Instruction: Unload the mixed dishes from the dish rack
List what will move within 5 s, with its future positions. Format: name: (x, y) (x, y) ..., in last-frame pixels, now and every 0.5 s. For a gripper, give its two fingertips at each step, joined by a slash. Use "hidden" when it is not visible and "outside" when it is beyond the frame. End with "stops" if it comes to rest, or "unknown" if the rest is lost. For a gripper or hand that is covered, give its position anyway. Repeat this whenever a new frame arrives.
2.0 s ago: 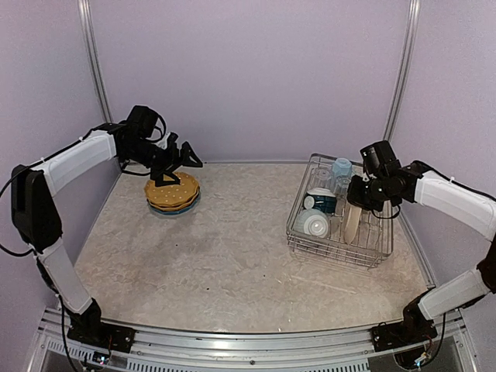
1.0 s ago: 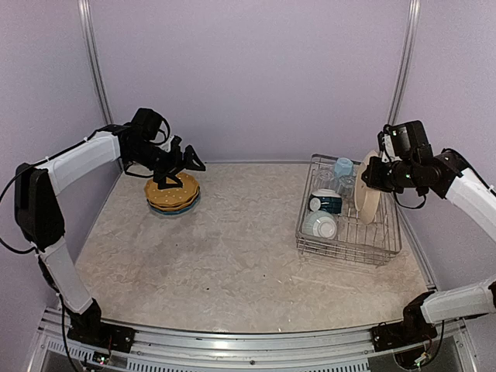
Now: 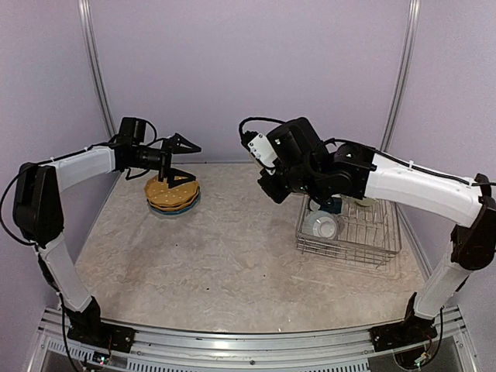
cream floral plate: hidden hidden (240, 186) (245, 188) (232, 183) (199, 177) (176, 176) (171, 178) (171, 181) (171, 184) (171, 185)
robot's left gripper: (196, 178)/(201, 151) (214, 191)/(218, 163) (221, 199)/(227, 180) (226, 199)/(228, 193) (216, 196)/(217, 192) (188, 189)/(190, 186) (159, 187)/(161, 183) (159, 191)/(161, 188) (156, 191)/(162, 183) (147, 195)/(160, 179) (140, 179)/(156, 160)
robot's right gripper: (264, 175)/(268, 171) (237, 206)/(238, 201) (237, 202)/(238, 197) (237, 205)/(238, 200) (229, 212)/(239, 186) (234, 201)/(253, 169) (247, 186)/(276, 159) (270, 171)/(304, 155) (301, 162)/(335, 160) (316, 179)/(348, 179) (333, 177)/(363, 181)

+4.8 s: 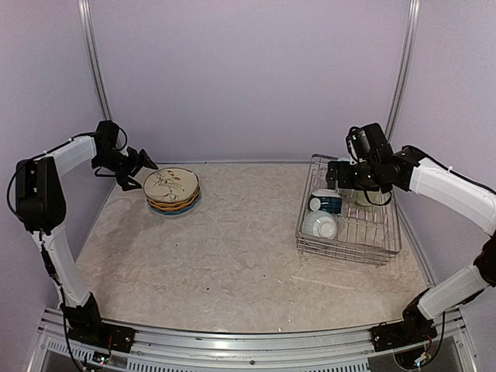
clear drinking glass: (346, 189) (346, 189) (346, 189) (346, 189) (346, 189) (346, 189) (344, 182) (343, 173) (304, 159) (251, 154) (227, 161)
robot's left gripper: (142, 186)/(157, 168) (149, 173)/(166, 154) (162, 175)/(180, 156) (163, 173)/(180, 154) (173, 173)/(190, 155) (173, 174)/(191, 157) (183, 176)/(203, 161) (187, 177)/(204, 159) (198, 167)/(201, 144) (205, 163)/(203, 141) (207, 165)/(204, 146)
robot's right gripper: (328, 177)/(358, 180) (342, 182)/(365, 186) (336, 181)/(358, 184) (337, 185)/(358, 187) (339, 183)/(358, 185) (341, 182)/(358, 185) (344, 178)/(362, 182) (350, 157)/(367, 165) (313, 142)/(323, 154) (255, 138)/(262, 149) (230, 147)/(236, 157)

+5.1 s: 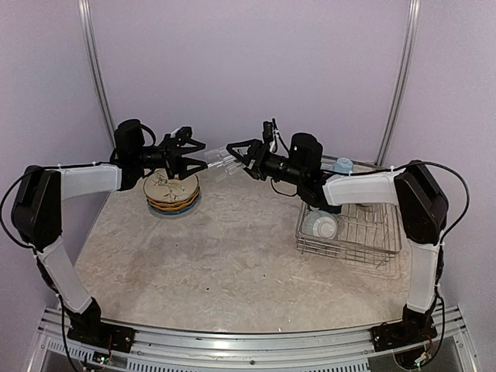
clear drinking glass: (223, 162) (219, 165) (217, 166) (215, 172) (207, 178) (199, 193) (191, 209) (189, 216) stops
robot's left gripper: (207, 165)/(204, 147) (205, 162)/(203, 153) (204, 159)/(204, 158) (203, 165)/(203, 164) (200, 166)/(201, 166) (200, 187)/(201, 187) (197, 207)/(198, 207) (196, 213)/(197, 213) (192, 213)/(200, 214) (189, 188)/(206, 185) (191, 168)/(203, 157)
robot's right gripper: (228, 148)/(234, 158) (221, 154)/(227, 163) (221, 153)/(226, 162) (226, 161)/(239, 174) (247, 157)/(265, 170) (251, 162)/(272, 174) (253, 165)/(275, 176) (254, 162)/(276, 173) (254, 163)/(277, 173) (260, 163)/(285, 171) (295, 148)/(324, 156)

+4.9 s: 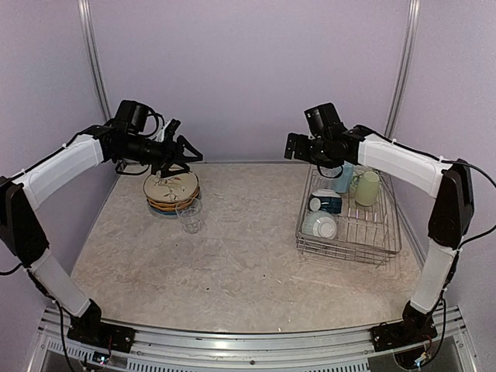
clear drinking glass: (323, 181) (323, 181) (321, 181) (322, 181) (323, 182) (323, 183) (323, 182) (326, 177) (325, 165) (288, 154) (242, 152)
robot's left gripper: (189, 169)/(202, 158) (191, 165)/(201, 152) (191, 166)/(201, 151) (190, 167)/(201, 151) (190, 167)/(202, 151) (191, 169)/(203, 153) (191, 169)/(203, 153) (191, 169)/(203, 153) (192, 169)/(203, 153) (192, 169)/(199, 149) (197, 170)/(196, 147)
robot's right gripper: (287, 150)/(316, 157) (319, 164)/(345, 171) (317, 169)/(339, 175) (317, 170)/(339, 176) (320, 165)/(344, 172) (318, 175)/(342, 181) (321, 174)/(338, 179) (325, 171)/(342, 177) (333, 157)/(350, 164) (299, 132)/(311, 141) (243, 146)/(252, 152)

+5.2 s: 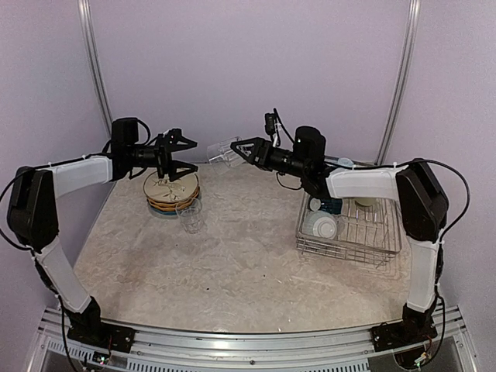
clear drinking glass: (226, 153) (213, 162) (206, 166) (203, 172) (198, 161) (183, 197) (183, 204) stops
robot's left gripper: (197, 168)/(196, 145) (198, 165)/(196, 148) (199, 162)/(198, 156) (197, 161)/(197, 160) (198, 152)/(199, 152) (192, 190)/(193, 190) (191, 198)/(194, 198) (183, 195)/(197, 195) (167, 167)/(181, 160) (167, 164)/(180, 154) (166, 166)/(179, 156)
robot's right gripper: (233, 146)/(241, 151) (221, 153)/(227, 157) (215, 158)/(220, 161) (217, 163)/(229, 168) (244, 151)/(263, 159) (255, 149)/(276, 156) (258, 150)/(280, 158) (260, 156)/(284, 162) (286, 153)/(313, 159) (323, 151)/(350, 159) (332, 161)/(357, 168)

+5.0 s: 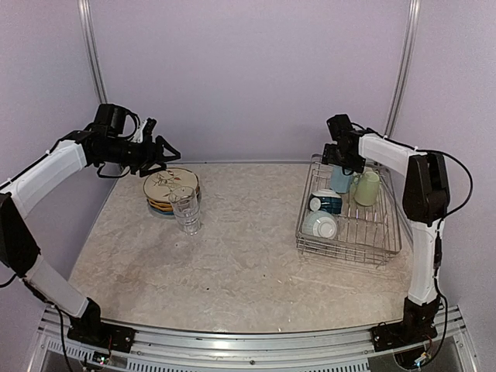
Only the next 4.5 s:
light blue mug: (341, 175) (341, 177) (341, 177) (335, 172) (328, 167) (308, 141) (249, 144) (219, 153) (203, 156) (199, 158)
robot's left gripper: (166, 166)/(179, 156) (164, 166)/(178, 154) (164, 166)/(178, 154) (164, 164)/(177, 152) (163, 160)/(176, 147) (171, 158)/(178, 142) (181, 159)/(181, 141) (185, 162)/(184, 143) (188, 162)/(185, 148) (188, 158)/(187, 153)
robot's right gripper: (331, 160)/(357, 166) (335, 167)/(359, 174) (335, 168)/(354, 174) (335, 169)/(354, 175) (329, 157)/(348, 165) (309, 130)/(323, 139) (250, 136)/(259, 143) (219, 139)/(225, 145) (206, 150)/(210, 154) (201, 154)/(205, 156)

